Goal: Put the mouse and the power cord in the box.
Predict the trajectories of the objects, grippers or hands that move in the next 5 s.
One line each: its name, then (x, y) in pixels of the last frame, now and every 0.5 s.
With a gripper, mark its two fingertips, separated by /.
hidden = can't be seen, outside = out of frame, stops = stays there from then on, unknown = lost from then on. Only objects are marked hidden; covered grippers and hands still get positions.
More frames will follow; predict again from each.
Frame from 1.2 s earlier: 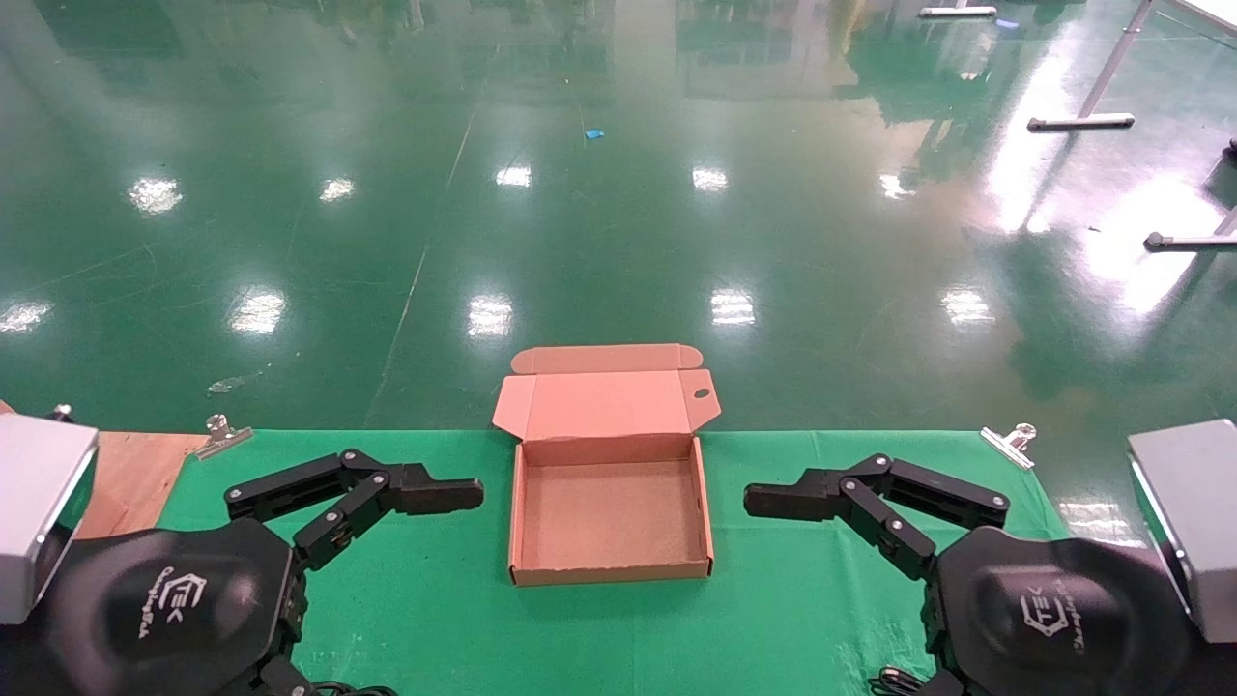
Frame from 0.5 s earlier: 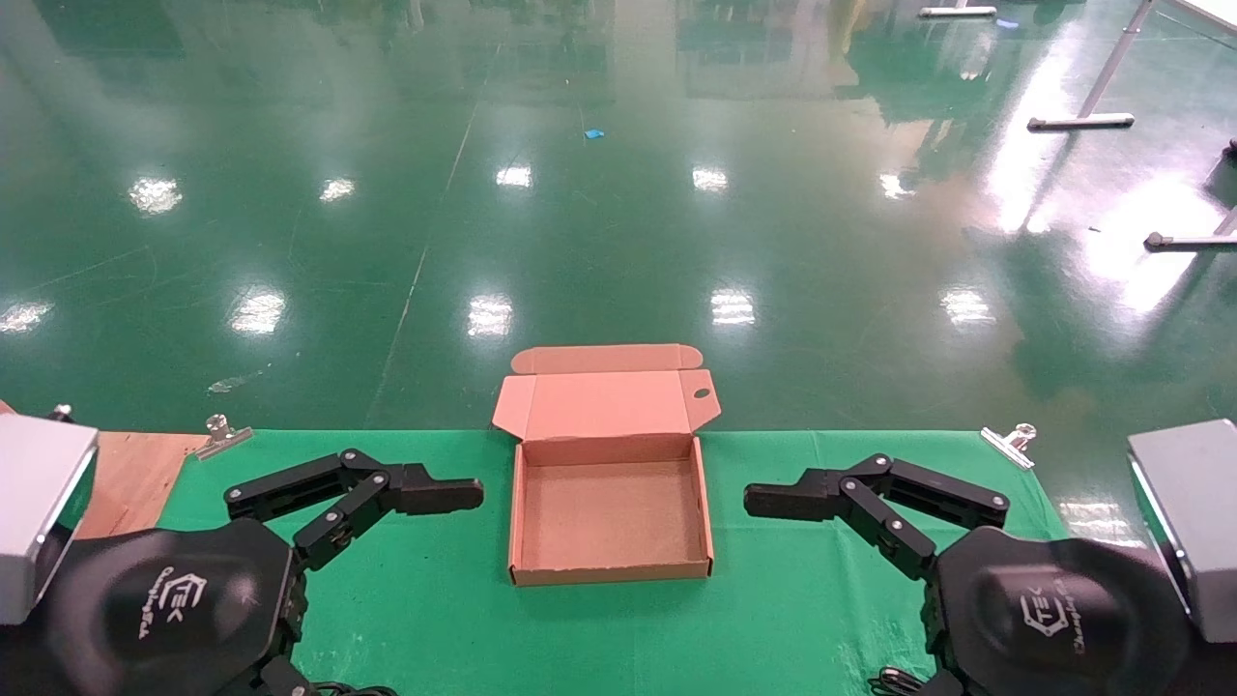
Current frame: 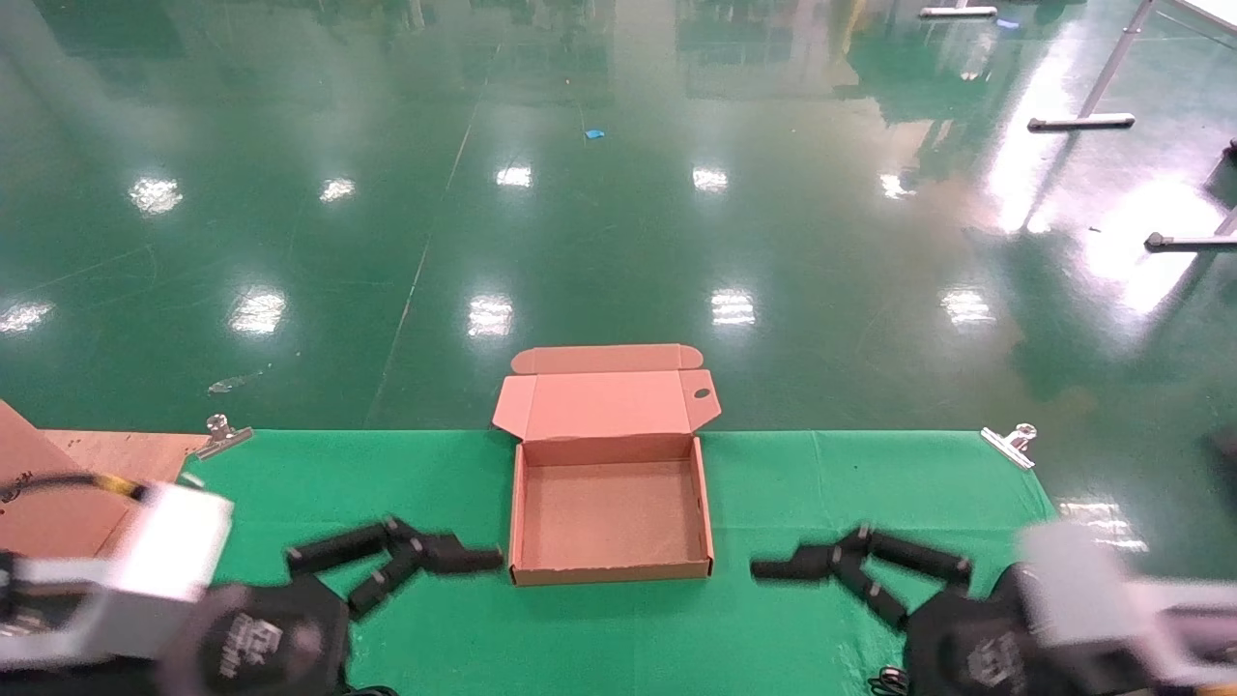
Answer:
black wired mouse: (1015, 601) (1015, 601) (1015, 601) (1015, 601) (1015, 601) (1015, 601) (1018, 596) (1022, 590) (971, 577) (836, 554) (702, 532)
bundled black power cord: (321, 694) (321, 694) (321, 694) (321, 694) (321, 694) (321, 694) (329, 678) (338, 658) (369, 614) (432, 536) (495, 458)
robot's left gripper: outside/(476, 577) outside/(389, 644) outside/(309, 643) outside/(301, 641) outside/(294, 645) outside/(299, 666) outside/(303, 679) outside/(306, 679) (349, 604)/(354, 585) (408, 469)/(414, 450) (466, 431)/(469, 412)
robot's right gripper: outside/(763, 615) outside/(893, 648) outside/(952, 633) outside/(951, 655) outside/(951, 674) outside/(943, 692) outside outside (865, 587)/(864, 579) (740, 490)/(738, 482) (732, 475)/(731, 467)

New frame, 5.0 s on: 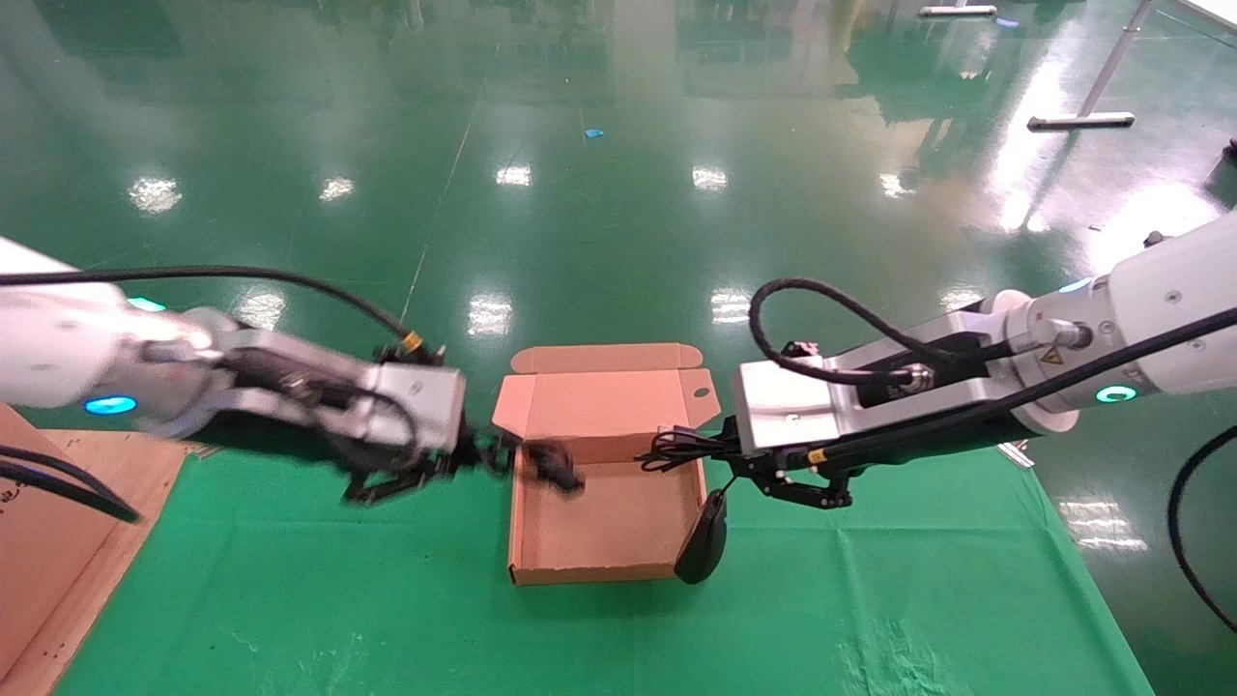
black wired mouse: (702, 532) (737, 533) (740, 522) (734, 507) (729, 493) (628, 490) (603, 480) (627, 476) stops
bundled black power cord: (495, 458) (588, 440) (615, 459) (624, 487) (634, 514) stops
robot's left gripper: (466, 431)/(469, 412) (555, 424)/(554, 408) (608, 476)/(607, 461) (622, 486)/(620, 469) (608, 487)/(603, 452) (523, 478)/(509, 415) (469, 501)/(451, 428) (467, 504)/(448, 430) (472, 504)/(452, 429) (496, 500)/(470, 421) (507, 508)/(480, 417)
robot's right gripper: (732, 475)/(731, 467) (761, 485)/(759, 477) (784, 478)/(783, 470) (777, 472)/(776, 465) (717, 458)/(716, 451) (610, 451)/(608, 444) (606, 464)/(605, 458) (620, 464)/(619, 457) (621, 476)/(619, 454) (610, 537)/(617, 483) (608, 574)/(631, 493)

